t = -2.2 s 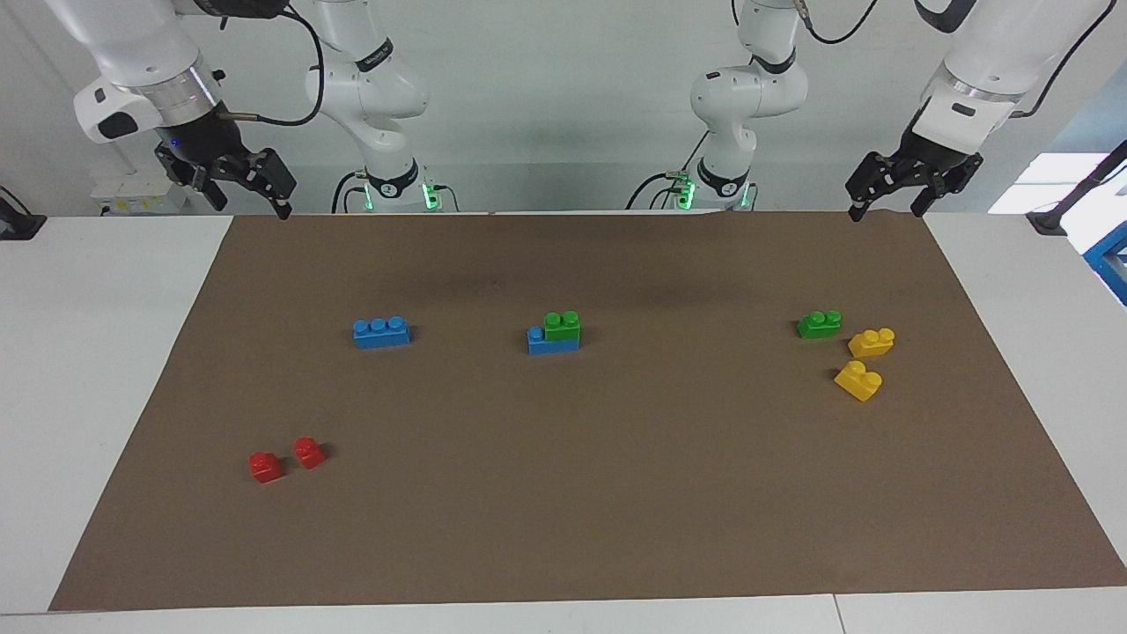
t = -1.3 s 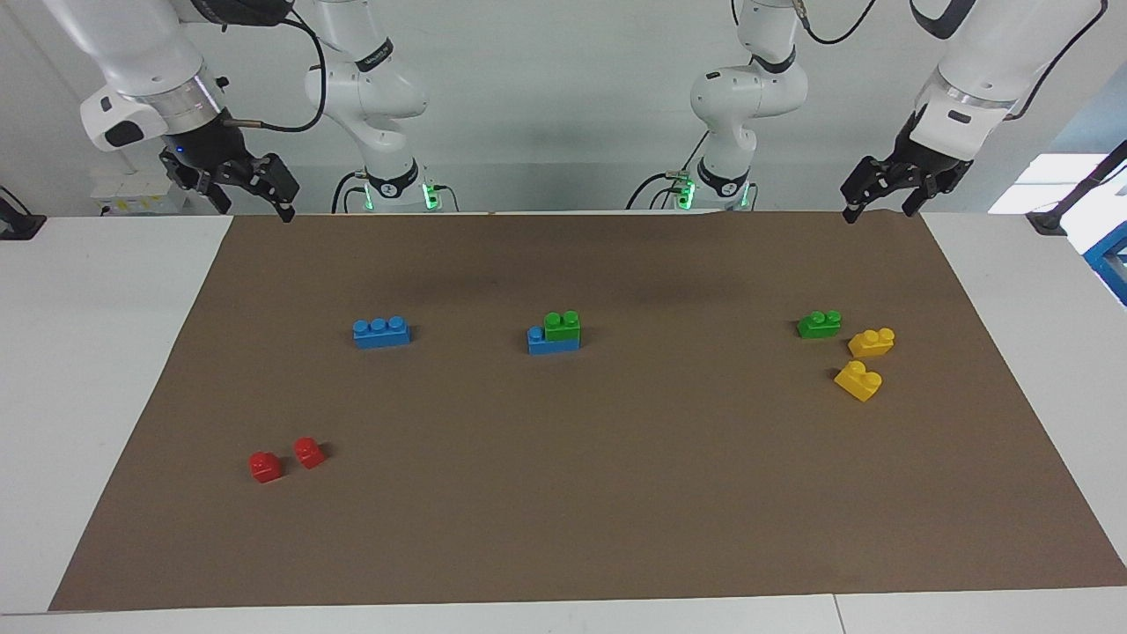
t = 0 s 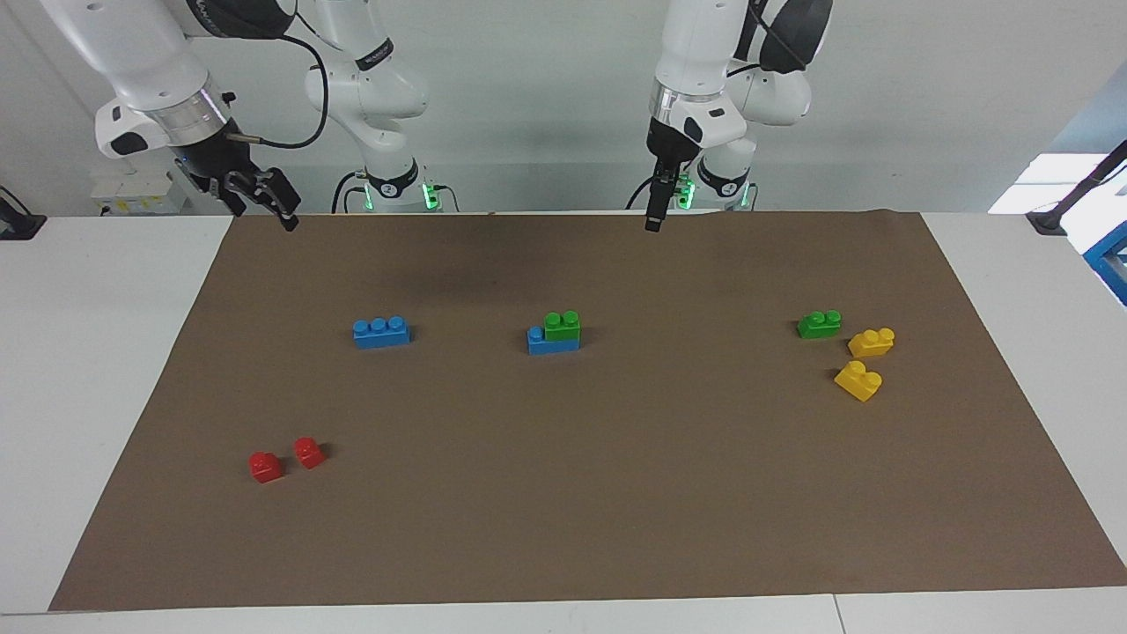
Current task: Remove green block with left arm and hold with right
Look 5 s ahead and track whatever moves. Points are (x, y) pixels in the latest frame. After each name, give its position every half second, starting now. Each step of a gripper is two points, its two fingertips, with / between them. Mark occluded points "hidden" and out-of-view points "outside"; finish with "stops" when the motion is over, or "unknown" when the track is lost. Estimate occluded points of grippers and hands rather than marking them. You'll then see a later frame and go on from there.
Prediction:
robot's left gripper: (656, 229)/(664, 194) (626, 261)/(625, 225) (595, 295)/(587, 258) (592, 319)/(580, 282) (585, 337)/(570, 300) (579, 339)/(563, 303) stops
robot's right gripper: (241, 212)/(289, 224) (291, 211)/(321, 239) (351, 218)/(361, 257) (377, 230)/(383, 271) (414, 246)/(420, 289) (432, 261)/(433, 305) (463, 291)/(458, 334) (470, 306)/(469, 347) (469, 314)/(472, 354) (489, 326)/(493, 364) (504, 334)/(508, 371)

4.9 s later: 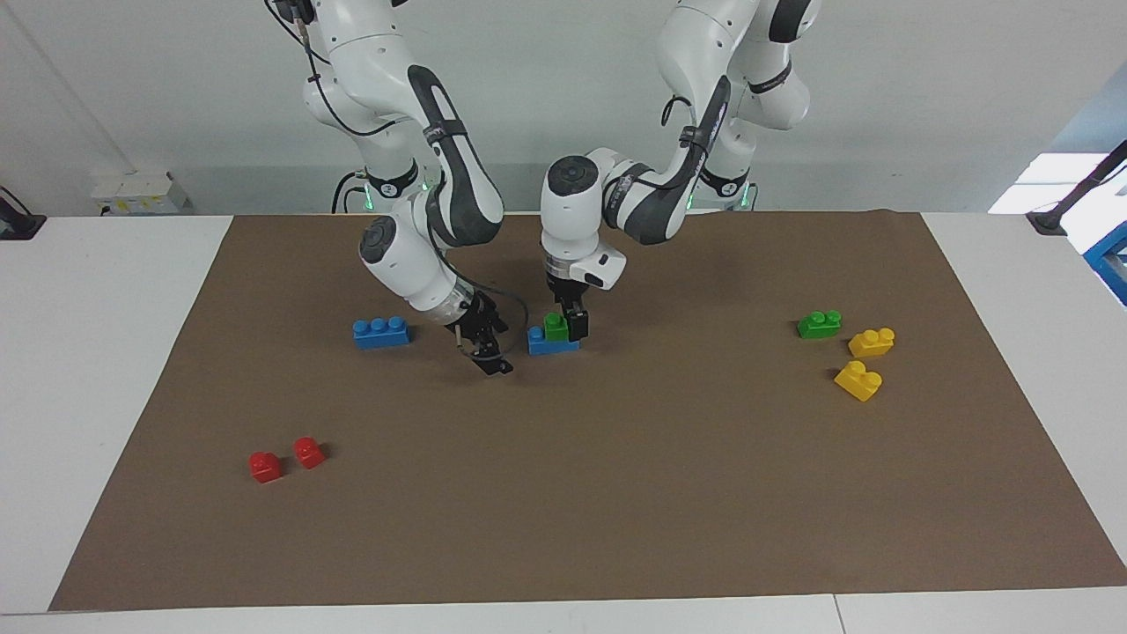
green block: (562, 326) (562, 326) (562, 326) (562, 326) (562, 326) (565, 331) (565, 329) (566, 322) (630, 319) (728, 328) (782, 340)
robot's left gripper: (573, 339)/(559, 303) (573, 339)/(559, 304) (573, 340)/(558, 304) (574, 340)/(560, 305) (574, 341)/(560, 305) (578, 343)/(563, 307) (575, 342)/(563, 312) (574, 336)/(568, 322) (608, 307)/(603, 293) (734, 342)/(735, 326) (788, 356)/(792, 342)
robot's right gripper: (504, 332)/(508, 369) (520, 335)/(523, 371) (530, 336)/(534, 372) (532, 337)/(537, 372) (537, 339)/(542, 371) (543, 350)/(546, 363) stops

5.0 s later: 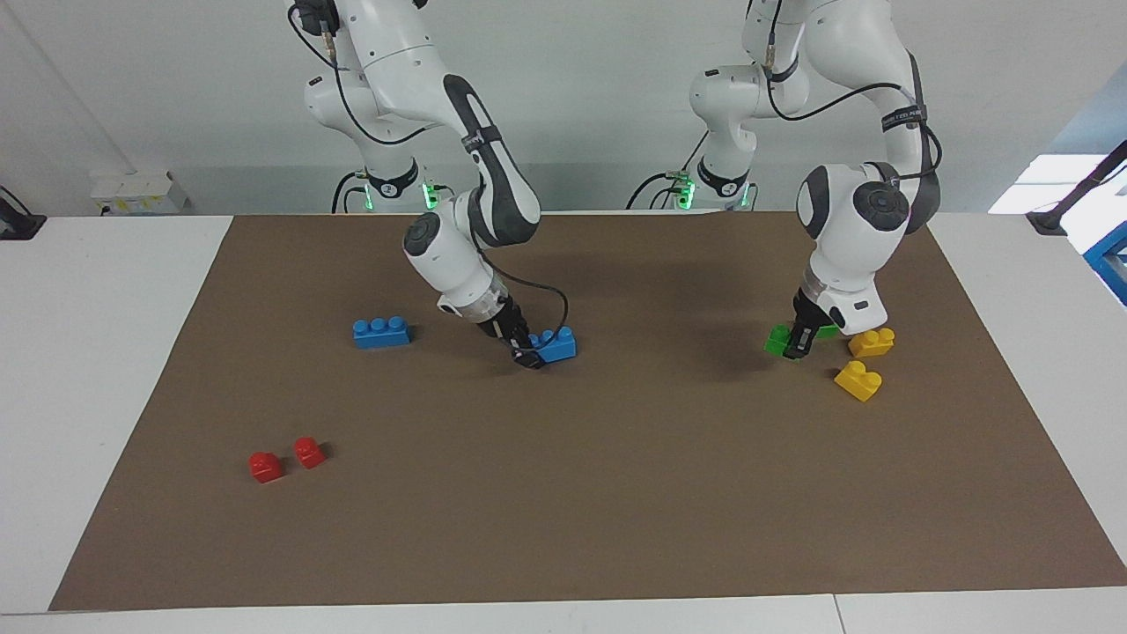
blue block: (549, 347) (535, 349) (527, 349) (520, 350) (497, 349) (475, 347) (454, 347) (420, 357) (401, 373) stops
robot's left gripper: (789, 356)/(793, 342) (783, 365)/(790, 353) (779, 371)/(787, 359) (778, 376)/(795, 355) (806, 382)/(836, 357) (838, 364)/(880, 344) (864, 293)/(916, 280) (860, 231)/(918, 225) (859, 225)/(919, 220) (847, 215)/(905, 212) (845, 211)/(902, 210)
robot's right gripper: (536, 352)/(541, 365) (521, 356)/(525, 369) (513, 357)/(518, 369) (506, 357)/(511, 370) (492, 358)/(497, 370) (457, 355)/(462, 368) (442, 355)/(447, 369) (398, 368)/(402, 383) (389, 379)/(393, 394) stops

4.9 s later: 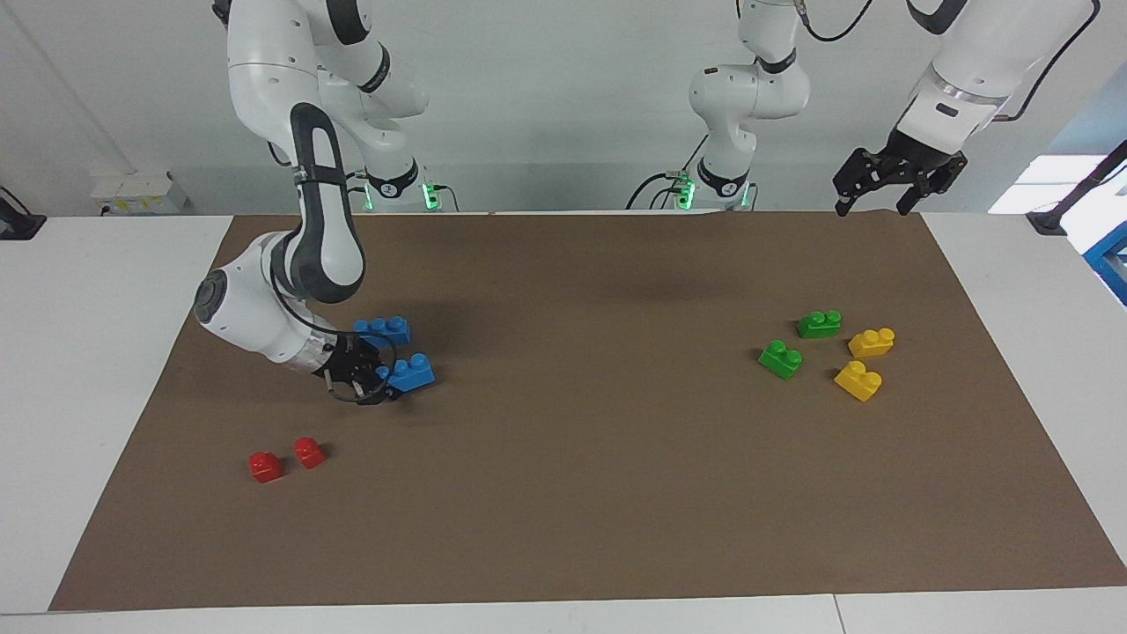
robot's right gripper: (393, 381)/(398, 395) (400, 380)/(405, 395) (403, 375)/(411, 398) (405, 375)/(413, 398) (408, 374)/(417, 397) (407, 373)/(416, 396) (405, 346)/(416, 375) (386, 309)/(402, 344) (352, 281)/(380, 307) (277, 239)/(328, 247) (251, 203)/(310, 208)

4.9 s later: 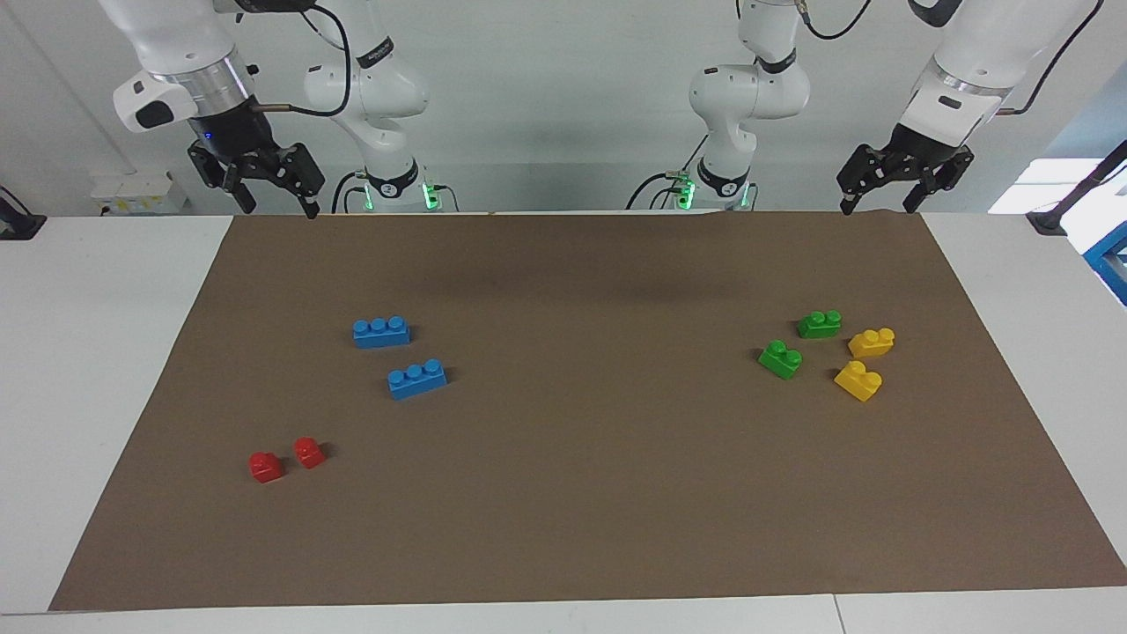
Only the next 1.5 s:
robot's right gripper: (252, 208)/(311, 213) (251, 198)/(310, 203) (244, 201)/(304, 207) (226, 199)/(288, 209)

